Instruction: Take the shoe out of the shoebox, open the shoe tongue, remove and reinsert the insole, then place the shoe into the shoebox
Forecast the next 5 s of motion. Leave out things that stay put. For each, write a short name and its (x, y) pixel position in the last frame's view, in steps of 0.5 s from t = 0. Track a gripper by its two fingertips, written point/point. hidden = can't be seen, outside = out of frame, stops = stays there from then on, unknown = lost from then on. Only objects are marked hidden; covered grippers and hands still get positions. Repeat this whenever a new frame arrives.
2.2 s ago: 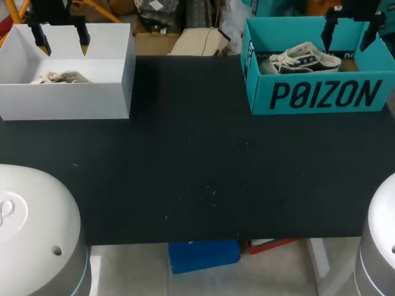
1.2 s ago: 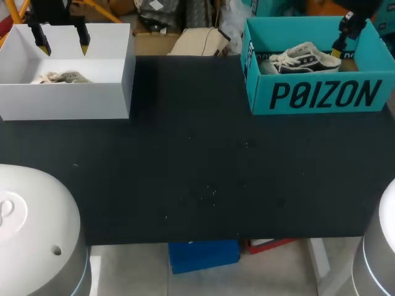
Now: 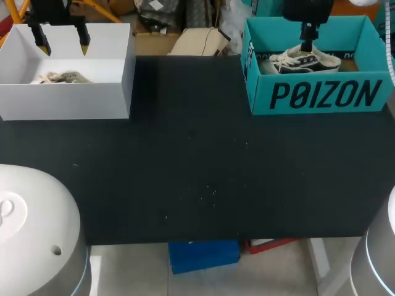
black and white canvas shoe: (300, 64) (300, 64) (300, 64) (302, 59) (303, 54) (303, 46) (303, 38) (282, 57) (248, 94) (215, 132) (198, 150)
robot's right gripper: (302, 55)/(302, 41) (307, 58)/(307, 50) (310, 70)/(311, 63) (307, 73)/(307, 71) (308, 60)/(308, 60) (321, 43)/(321, 43) (321, 31)/(321, 30) (290, 54)/(290, 54) (250, 113)/(250, 112) (221, 144)/(221, 143) (203, 151)/(203, 151)

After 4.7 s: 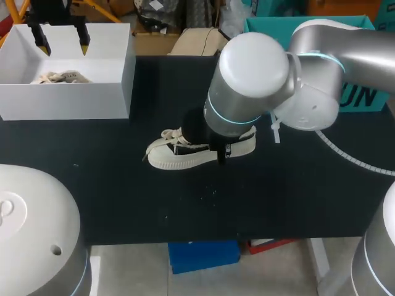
black and white canvas shoe: (201, 147) (196, 152) (191, 158) stops
robot's right gripper: (212, 146)/(212, 146) (200, 153)/(200, 153) (195, 169)/(196, 164) (191, 173)/(194, 144) (201, 158)/(197, 129) (209, 155)/(203, 127) (210, 155)/(204, 128) (218, 152)/(214, 125) (224, 154)/(223, 127) (226, 156)/(225, 130) (230, 152)/(230, 128)

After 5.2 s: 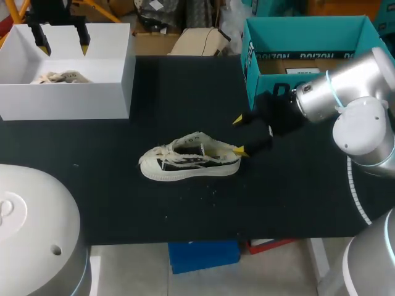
robot's left gripper: (50, 53)/(82, 53) (50, 53)/(82, 53) (50, 53)/(82, 53) (50, 53)/(82, 53) (50, 53)/(82, 53) (60, 52)/(94, 53) (95, 64)/(129, 65) (95, 58)/(129, 62) (128, 87)/(162, 93) (148, 99)/(181, 105) (157, 106)/(190, 112)
robot's right gripper: (234, 152)/(233, 128) (235, 161)/(235, 138) (232, 167)/(232, 144) (226, 172)/(226, 150) (220, 173)/(220, 152) stops

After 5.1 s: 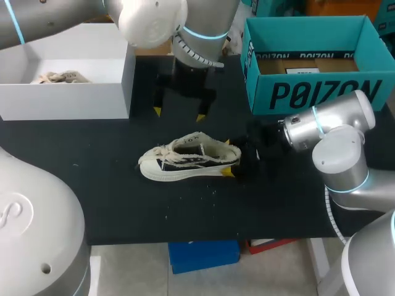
robot's left gripper: (160, 112)/(193, 117) (173, 137)/(205, 142) (179, 146)/(208, 154) (177, 151)/(198, 158) (184, 150)/(185, 150) (185, 145)/(186, 145) (174, 155)/(181, 158) (165, 133)/(192, 146) (177, 140)/(186, 144) (181, 142)/(182, 143) (172, 151)/(173, 151)

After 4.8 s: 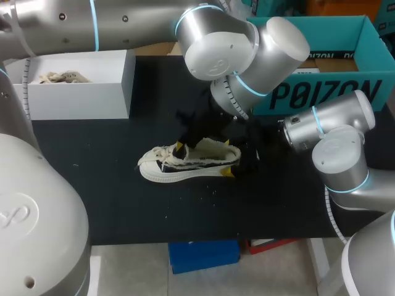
robot's left gripper: (177, 148)/(178, 148) (167, 156)/(167, 156) (158, 152)/(173, 156) (147, 133)/(177, 143) (167, 125)/(187, 141) (175, 136)/(179, 140) (175, 139)/(176, 139) (165, 146)/(166, 147) (159, 153)/(161, 154) (142, 150)/(164, 158) (155, 127)/(177, 138)

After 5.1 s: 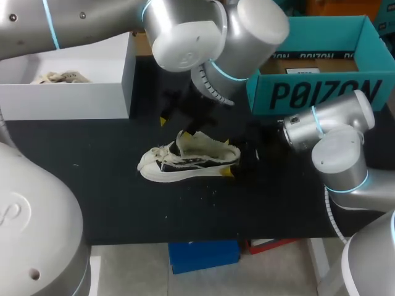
robot's left gripper: (162, 123)/(180, 134) (192, 128)/(192, 128) (192, 130)/(192, 130) (192, 133)/(192, 133) (193, 130)/(193, 130) (198, 138)/(198, 138) (204, 148)/(204, 148) (208, 161)/(208, 161) (206, 169)/(206, 169) (204, 168)/(205, 171) (199, 165)/(201, 172)

